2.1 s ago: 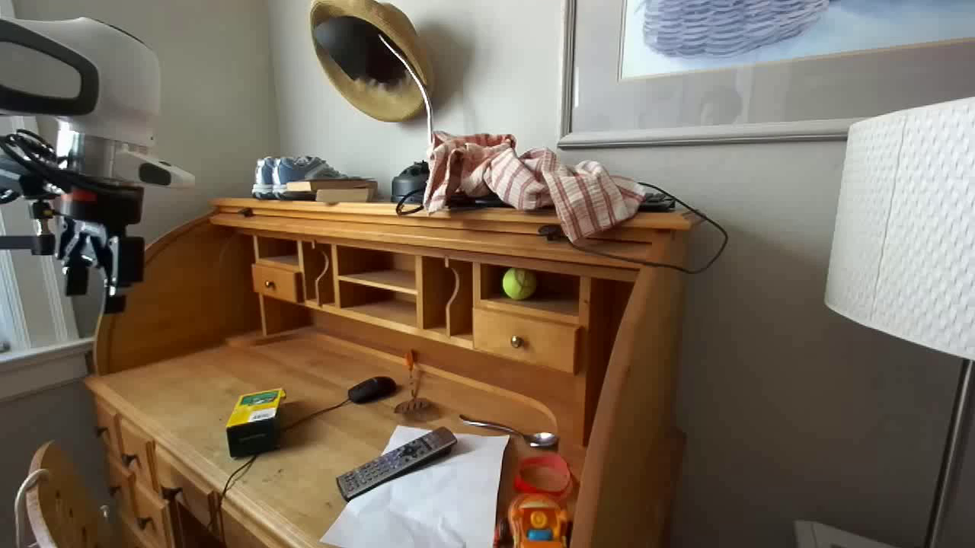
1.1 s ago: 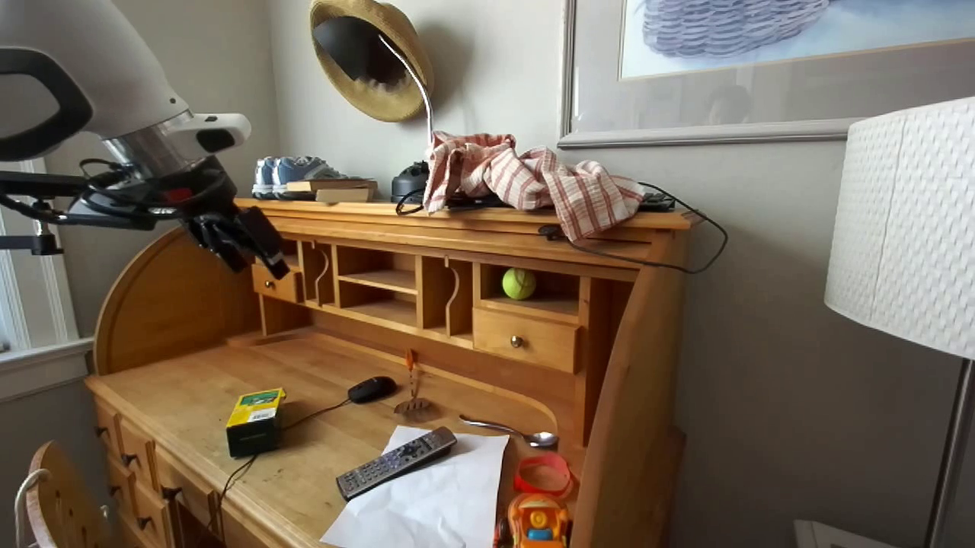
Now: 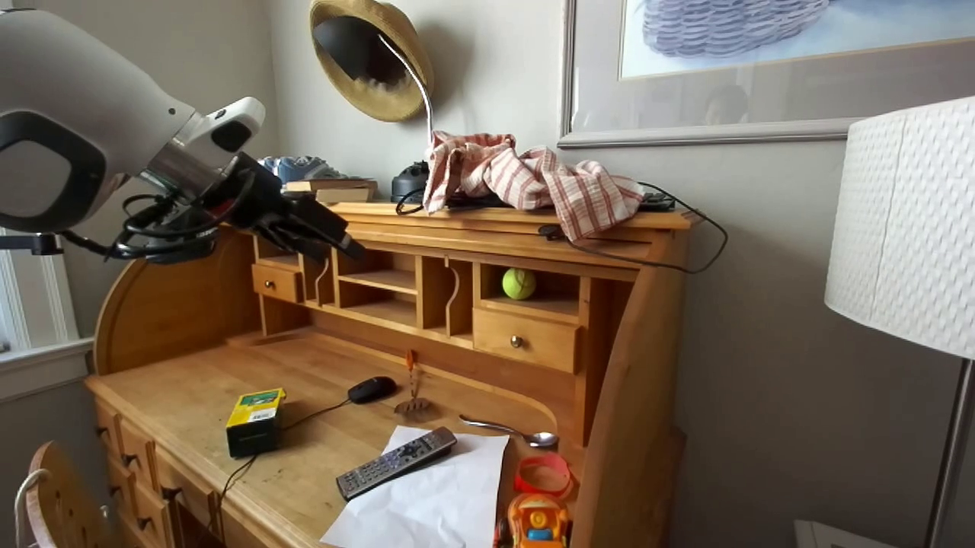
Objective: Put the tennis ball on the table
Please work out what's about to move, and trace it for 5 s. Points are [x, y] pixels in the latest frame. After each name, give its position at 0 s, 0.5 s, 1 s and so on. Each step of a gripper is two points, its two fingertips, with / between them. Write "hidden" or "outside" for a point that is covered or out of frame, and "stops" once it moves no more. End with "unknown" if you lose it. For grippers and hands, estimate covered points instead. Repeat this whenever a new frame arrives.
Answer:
gripper: [360, 254]/[326, 259] [387, 243]/[355, 245] [401, 300]/[364, 295] [425, 339]/[385, 329] [427, 324]/[387, 315] [460, 292]/[419, 285] [496, 295]/[455, 287] [479, 275]/[438, 272] [469, 278]/[430, 275] [497, 290]/[458, 287] [521, 299]/[483, 295]

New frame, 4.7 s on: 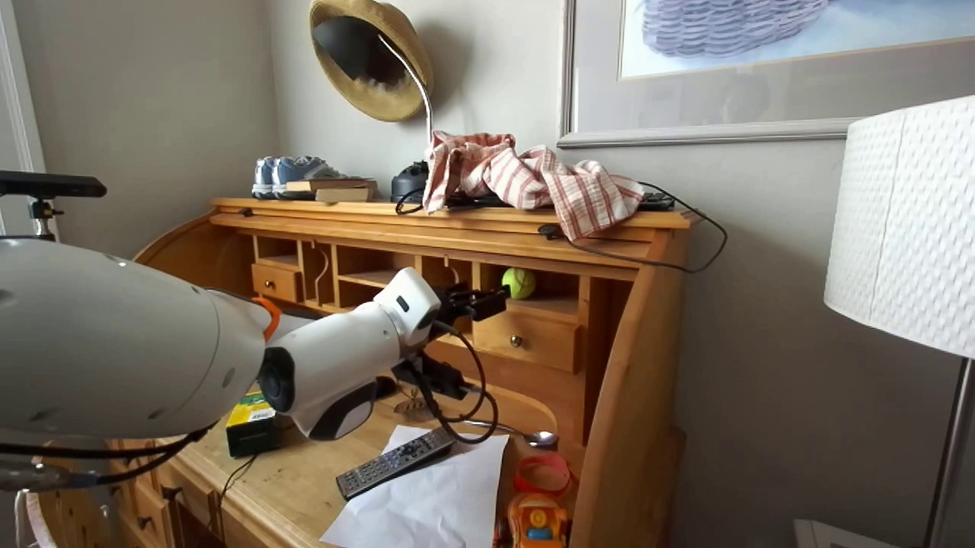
yellow-green tennis ball: [519, 283] [519, 283] [519, 283] [519, 283] [516, 283] [523, 285] [529, 288] [513, 292] [497, 295] [453, 315] [395, 335]
gripper: [504, 293]/[465, 290] [526, 294]/[487, 291] [527, 280]/[490, 277] [534, 284]/[497, 281] [534, 285]/[501, 282] [530, 284]/[505, 282] [540, 289]/[514, 287] [538, 296]/[510, 291] [501, 295]/[474, 291] [458, 311]/[431, 313] [407, 329]/[378, 329]

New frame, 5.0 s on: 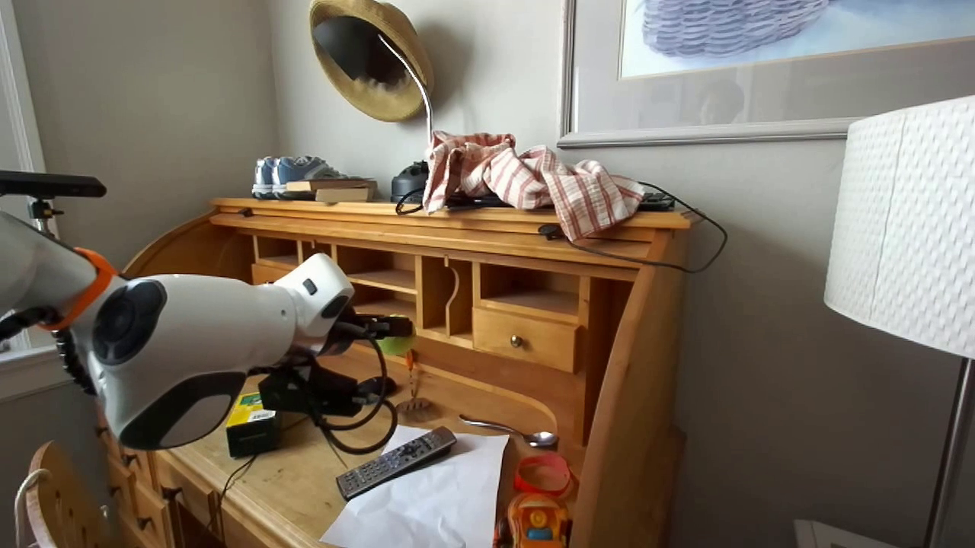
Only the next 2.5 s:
yellow-green tennis ball: [395, 335] [387, 336] [351, 332] [339, 338] [335, 425] hidden
gripper: [407, 329]/[378, 329] [405, 329]/[376, 330] [358, 338]/[328, 339] [361, 305]/[325, 308] [371, 298]/[328, 302] [368, 301]/[324, 303]

